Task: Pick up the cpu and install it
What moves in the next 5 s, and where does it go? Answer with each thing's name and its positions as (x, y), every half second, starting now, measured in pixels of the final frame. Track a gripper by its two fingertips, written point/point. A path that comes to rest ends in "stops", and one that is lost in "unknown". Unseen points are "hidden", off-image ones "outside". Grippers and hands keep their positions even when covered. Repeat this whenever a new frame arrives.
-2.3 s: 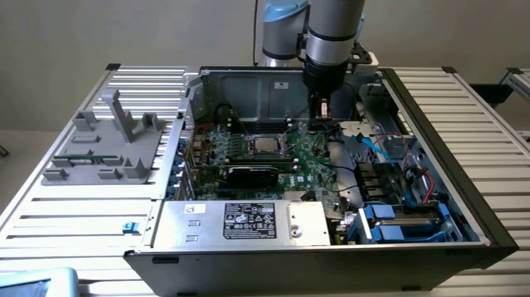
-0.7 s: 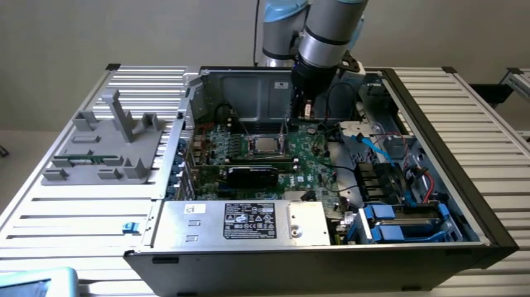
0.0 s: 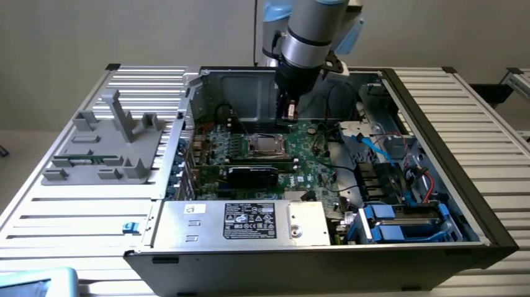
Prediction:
thin metal socket lever: (279, 122) (275, 124) (272, 126) (270, 128) (269, 131) (267, 133) stops
gripper: (279, 128)/(279, 128) (270, 129)/(270, 128) (261, 131)/(261, 131) (256, 134)/(256, 134) (253, 137)/(253, 137) (252, 139)/(252, 139) (251, 140)/(251, 140) stops

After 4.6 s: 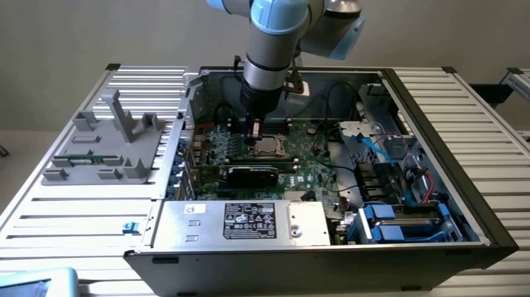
gripper: (249, 143)/(249, 142) (247, 143)/(247, 142) (242, 143)/(242, 142) (238, 142)/(238, 141) (233, 137)/(233, 136) (230, 131)/(230, 131) (229, 127)/(229, 126) (229, 124)/(229, 124) (231, 126)/(231, 125) (235, 128)/(235, 128) (242, 131)/(242, 131)

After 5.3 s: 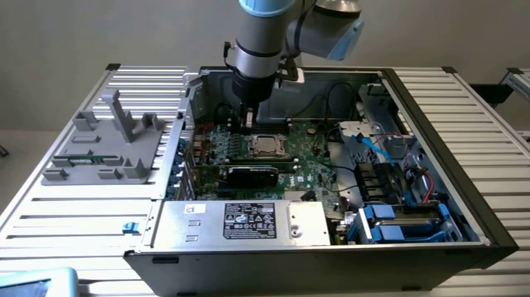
gripper: (245, 133)/(245, 133) (247, 136)/(247, 135) (248, 139)/(248, 138) (249, 140)/(249, 140) (249, 141)/(249, 141) (249, 142)/(249, 142) (249, 143)/(249, 142) (249, 143)/(249, 142) (246, 141)/(246, 141) (239, 136)/(239, 135) (232, 128)/(232, 128)

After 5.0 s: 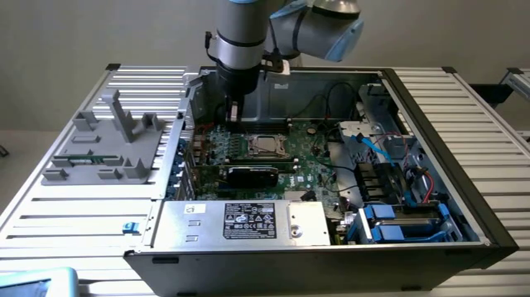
gripper: (232, 128)/(232, 128) (231, 121)/(231, 120) (231, 113)/(231, 112) (230, 106)/(230, 106) stops

